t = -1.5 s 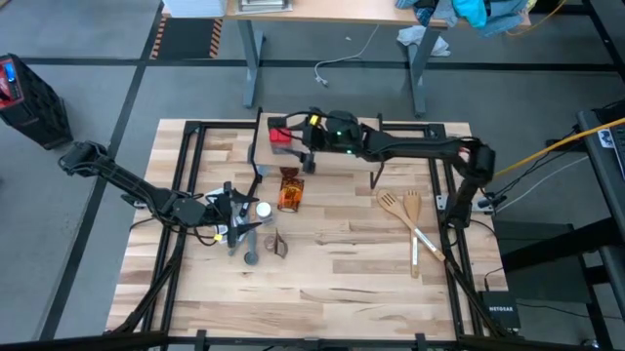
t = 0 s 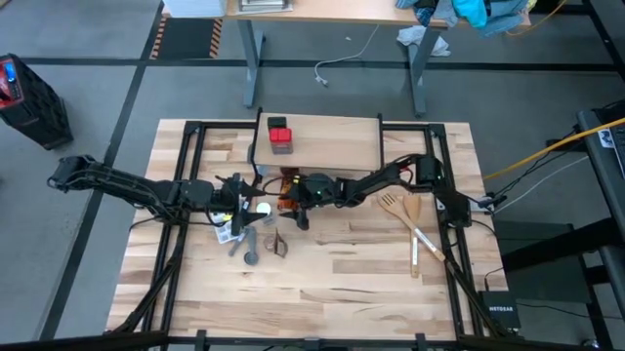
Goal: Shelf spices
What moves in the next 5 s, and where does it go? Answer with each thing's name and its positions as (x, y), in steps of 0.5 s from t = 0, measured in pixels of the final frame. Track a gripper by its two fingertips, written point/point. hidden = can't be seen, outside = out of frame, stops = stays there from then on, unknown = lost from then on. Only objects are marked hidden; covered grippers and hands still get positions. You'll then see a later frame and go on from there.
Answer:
orange spice pouch with dark top: (290, 194) (292, 201) (293, 208) (308, 214) (326, 221) (329, 227) stops
robot's left gripper: (266, 194)/(267, 213) (266, 198)/(266, 218) (266, 199)/(266, 219) (266, 199)/(266, 219) (267, 195)/(266, 216) (267, 193)/(266, 213) (272, 201)/(270, 224) (293, 218)/(294, 242) (300, 222)/(302, 245) (301, 221)/(302, 244) (302, 204)/(304, 226)
robot's right gripper: (279, 214)/(279, 199) (282, 221)/(283, 206) (289, 238)/(288, 223) (304, 240)/(303, 226) (320, 245)/(320, 230) (325, 256)/(325, 240) (323, 251)/(322, 235) (339, 244)/(338, 229) (344, 256)/(340, 242) (337, 255)/(335, 244) (345, 241)/(346, 234)

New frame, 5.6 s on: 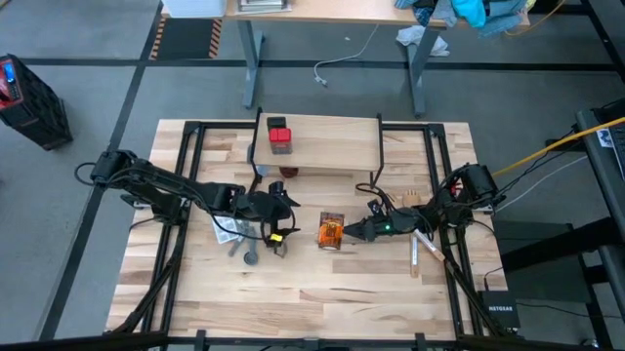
orange spice pouch with dark top: (331, 230) (331, 230) (320, 237) stops
orange-brown spice pouch: (280, 244) (280, 244) (280, 244) (280, 244) (281, 243) (282, 241) (283, 238) (282, 232) (286, 220) (309, 191) (310, 173)
robot's left gripper: (300, 206)/(300, 228) (296, 214)/(294, 237) (287, 212)/(283, 235) (276, 212)/(272, 235) (277, 212)/(272, 235) (277, 212)/(271, 235) (276, 213)/(271, 236) (275, 217)/(270, 241) (270, 214)/(263, 238) (258, 205)/(253, 230) (251, 197)/(248, 221)
robot's right gripper: (344, 234)/(347, 232) (330, 243)/(333, 232) (306, 251)/(309, 237) (295, 249)/(302, 233) (278, 259)/(287, 242) (277, 255)/(286, 240) (278, 239)/(289, 224) (280, 231)/(288, 221) (286, 222)/(287, 221) (305, 185)/(305, 184) (309, 147)/(309, 147)

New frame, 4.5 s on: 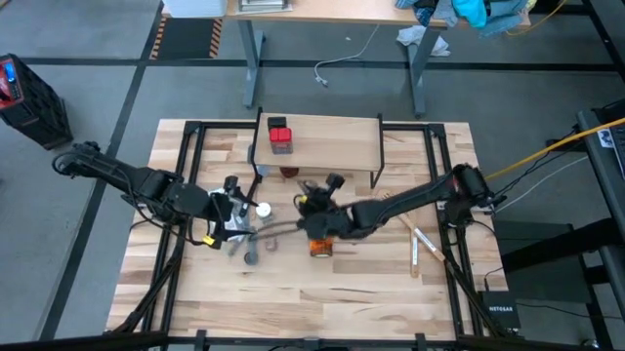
orange-brown spice pouch: (309, 191) (310, 173) (311, 154) (311, 136) (308, 135) (308, 135) (308, 133) (311, 125) stops
robot's left gripper: (258, 205)/(253, 230) (251, 197)/(248, 221) stops
robot's right gripper: (305, 185)/(305, 184) (309, 147)/(309, 147) (310, 134)/(310, 134) (311, 135)/(311, 135) (308, 135)/(308, 133) (308, 135)/(308, 132) (307, 135)/(308, 131) (308, 132)/(314, 120) (308, 131)/(314, 119) (309, 120)/(316, 108) (314, 120)/(321, 108)

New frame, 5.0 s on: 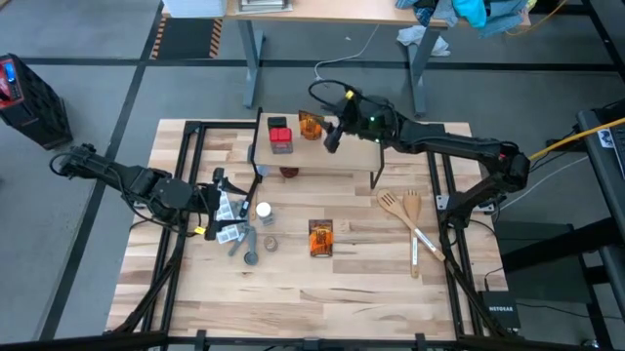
robot's left gripper: (249, 194)/(246, 219) (246, 195)/(244, 219) (246, 201)/(245, 224) (253, 208)/(253, 228) (256, 209)/(256, 230) (256, 209)/(256, 230) (255, 209)/(256, 230) (251, 197)/(256, 217) (251, 202)/(255, 221) (252, 203)/(258, 221) (261, 203)/(267, 221)
robot's right gripper: (314, 120)/(321, 108) (302, 174)/(303, 160) (286, 208)/(287, 195) (278, 219)/(277, 206) (273, 215)/(273, 202) (272, 216)/(272, 203) (264, 217)/(264, 204) stops

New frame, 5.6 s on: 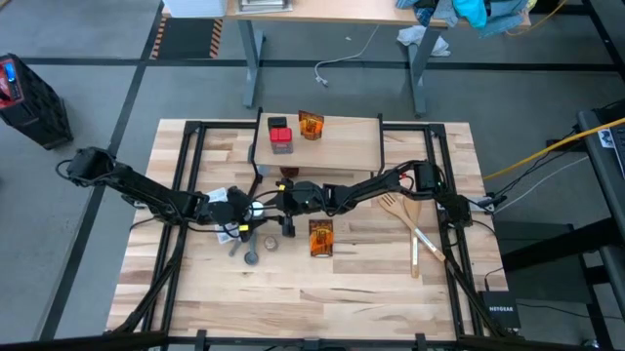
white-capped spice jar: (258, 213) (258, 213) (258, 214) (261, 220) (263, 224) (262, 225) (260, 226) (260, 226) (260, 225) stops
robot's left gripper: (261, 205)/(267, 221) (262, 208)/(266, 222) (262, 211)/(265, 221) (267, 218)/(267, 229) (272, 221)/(273, 232) (273, 222)/(273, 233) (272, 221)/(273, 234) (272, 221)/(273, 233) (272, 219)/(273, 232) (269, 212)/(270, 225) (269, 213)/(270, 226)
robot's right gripper: (264, 217)/(264, 205) (264, 217)/(264, 205) (263, 220)/(263, 207) (262, 221)/(261, 208) (263, 226)/(261, 213) (263, 230)/(261, 217) (262, 229)/(261, 219) (263, 229)/(261, 218) (262, 228)/(261, 217) stops

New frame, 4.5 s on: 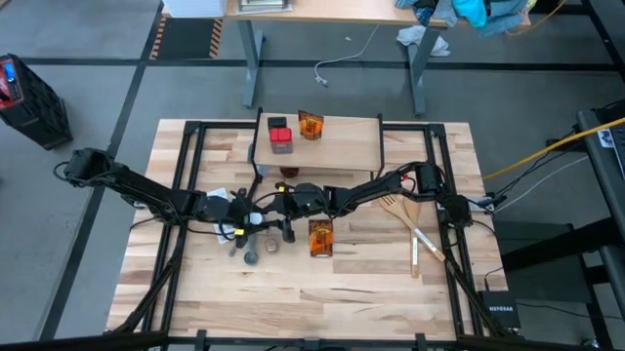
robot's left gripper: (269, 212)/(270, 225) (269, 213)/(270, 226) (267, 207)/(268, 221) (248, 195)/(248, 209) (237, 194)/(238, 208) stops

